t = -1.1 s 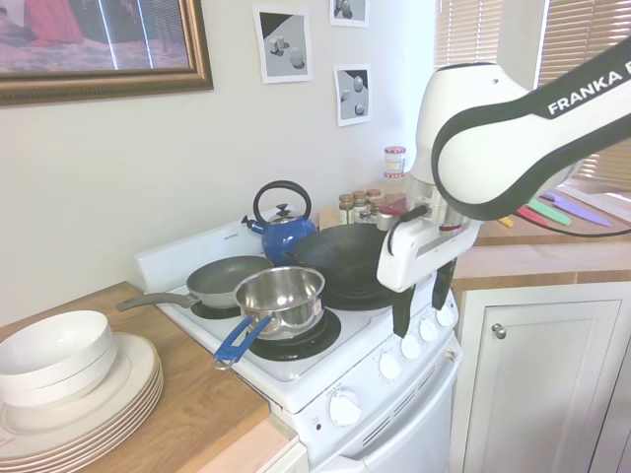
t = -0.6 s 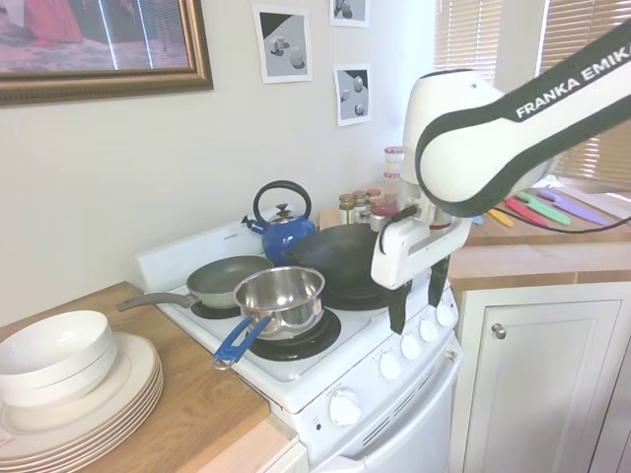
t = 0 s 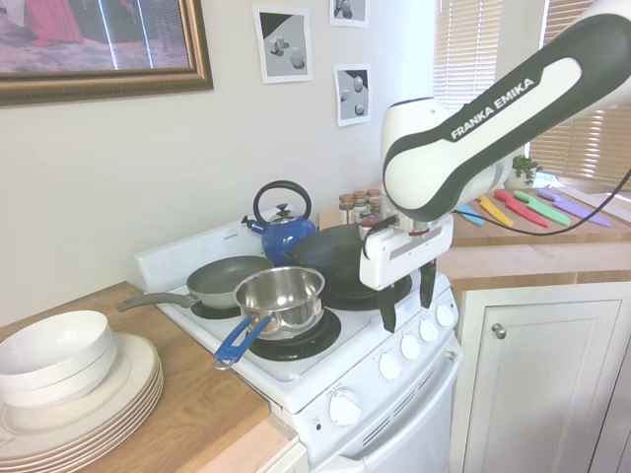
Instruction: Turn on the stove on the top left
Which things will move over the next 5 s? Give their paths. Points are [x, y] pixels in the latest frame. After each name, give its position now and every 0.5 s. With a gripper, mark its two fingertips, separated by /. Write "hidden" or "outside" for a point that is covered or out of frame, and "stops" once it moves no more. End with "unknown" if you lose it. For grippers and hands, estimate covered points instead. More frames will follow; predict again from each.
gripper: [422, 306]/[394, 326] [424, 309]/[401, 324] [421, 315]/[409, 324] [415, 323]/[414, 323] [416, 328]/[416, 328] [415, 331]/[415, 331] [415, 331]/[415, 331] [421, 335]/[421, 335] [418, 337]/[418, 337] [416, 342]/[416, 342] [410, 348]/[410, 348]

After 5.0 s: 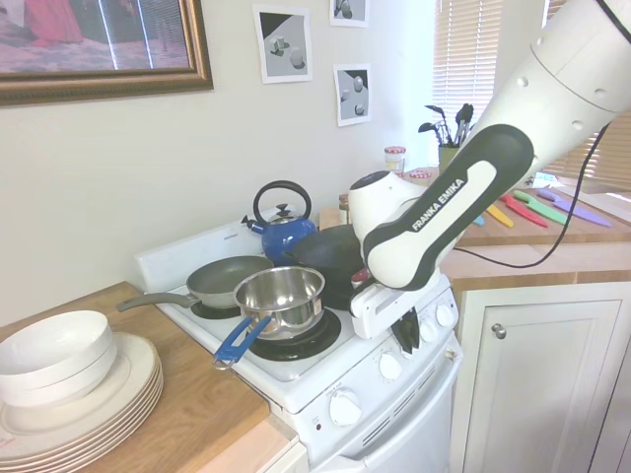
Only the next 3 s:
gripper: [410, 348]/[410, 348] [408, 347]/[408, 347] [411, 352]/[411, 352] [414, 358]/[414, 358] [405, 352]/[405, 352] [408, 332]/[408, 332] [411, 322]/[402, 329]

